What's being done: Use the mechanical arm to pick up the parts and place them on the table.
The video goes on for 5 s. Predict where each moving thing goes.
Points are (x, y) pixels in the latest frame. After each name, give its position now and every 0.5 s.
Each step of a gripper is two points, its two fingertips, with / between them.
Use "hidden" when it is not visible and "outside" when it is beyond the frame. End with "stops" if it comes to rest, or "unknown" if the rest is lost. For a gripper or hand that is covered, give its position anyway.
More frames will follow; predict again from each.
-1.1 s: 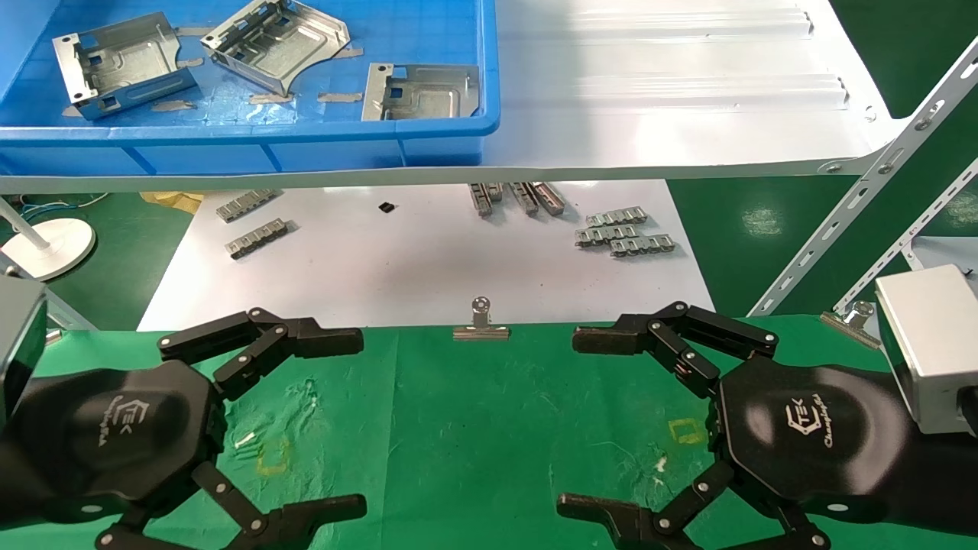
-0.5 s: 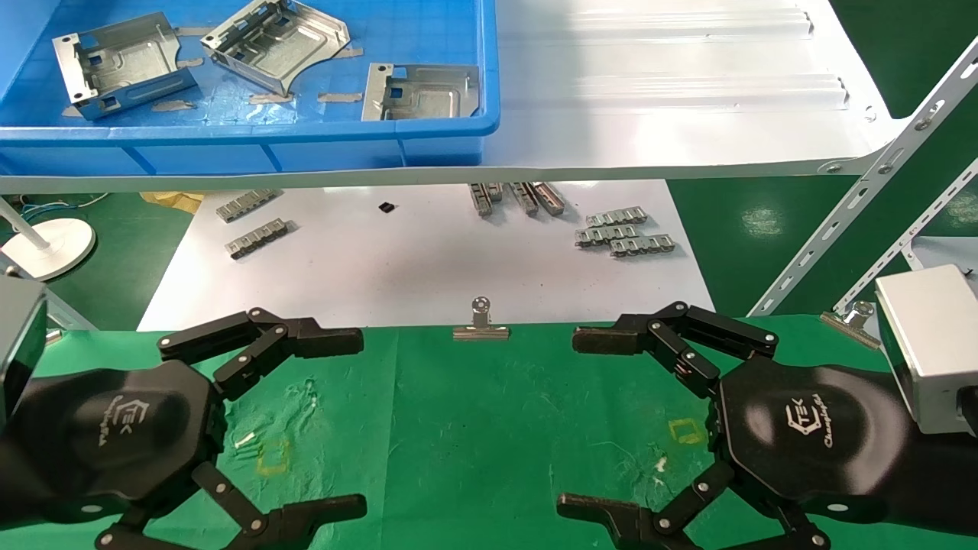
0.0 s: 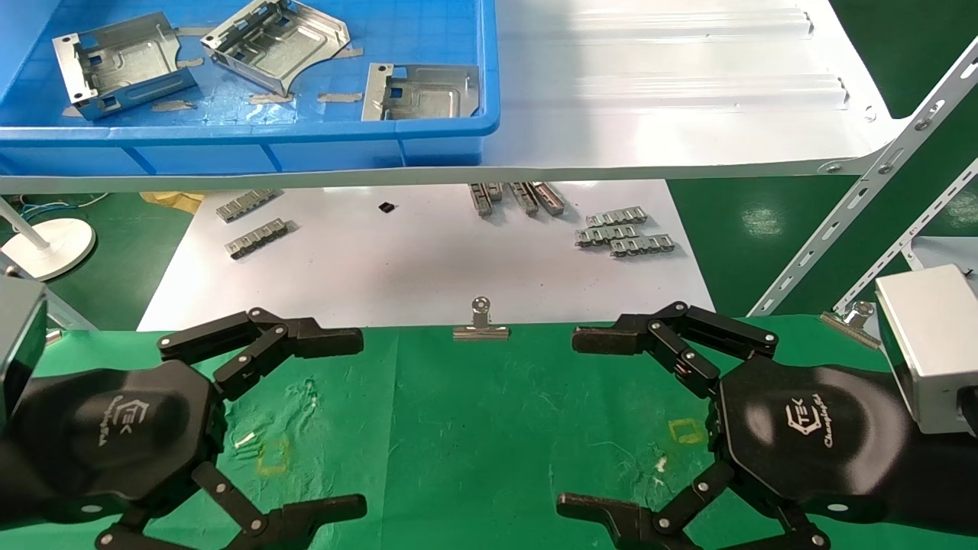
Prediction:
robot's left gripper: (328, 516)/(334, 379) (328, 516)/(334, 379) (328, 516)/(334, 379) (328, 516)/(334, 379) (328, 516)/(334, 379) (325, 415)/(318, 293) (301, 38)/outside (275, 36)/outside (275, 57)/(226, 24) (267, 53)/(238, 35) (259, 17)/(249, 11)
robot's right gripper: (520, 510)/(530, 353) (512, 496)/(522, 361) (499, 460)/(506, 386) (496, 432)/(499, 410) (496, 425)/(497, 417) (496, 425)/(497, 417) (496, 425)/(497, 417) (496, 425)/(497, 417) (496, 425)/(497, 417) (496, 427)/(498, 415) (497, 448)/(502, 397)

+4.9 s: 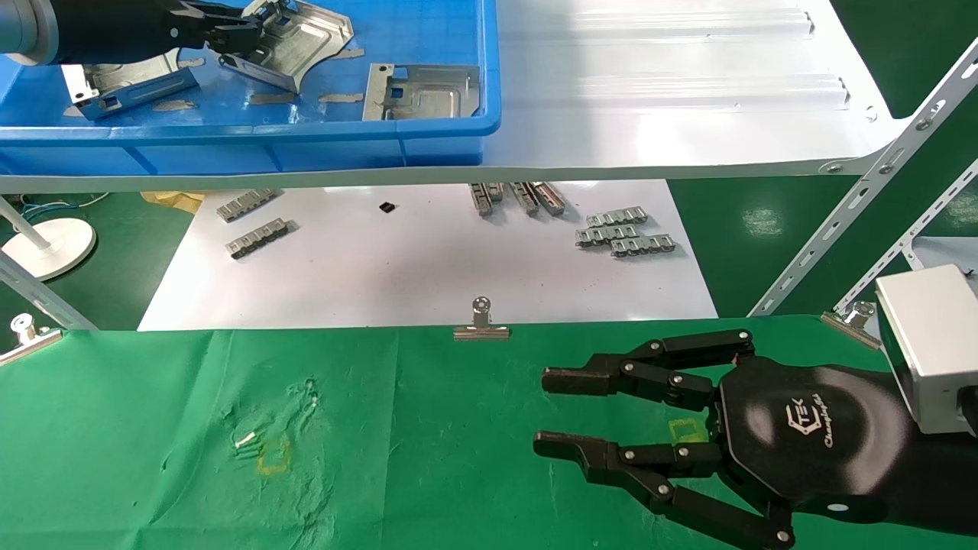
stamped metal bracket: (284, 40) (286, 2) (270, 174) (255, 346) (247, 451) (251, 456) (255, 461) stops
robot's left gripper: (259, 29)/(246, 21) outside (274, 123)/(271, 113) (262, 314)/(261, 309) (256, 428)/(256, 423) (256, 437)/(258, 419) (257, 417)/(254, 369) (261, 420)/(255, 353) (287, 413)/(279, 338) (309, 416)/(301, 332) (323, 447)/(320, 343)
robot's right gripper: (497, 441)/(500, 402) (504, 476)/(512, 375) (516, 504)/(526, 357) stops

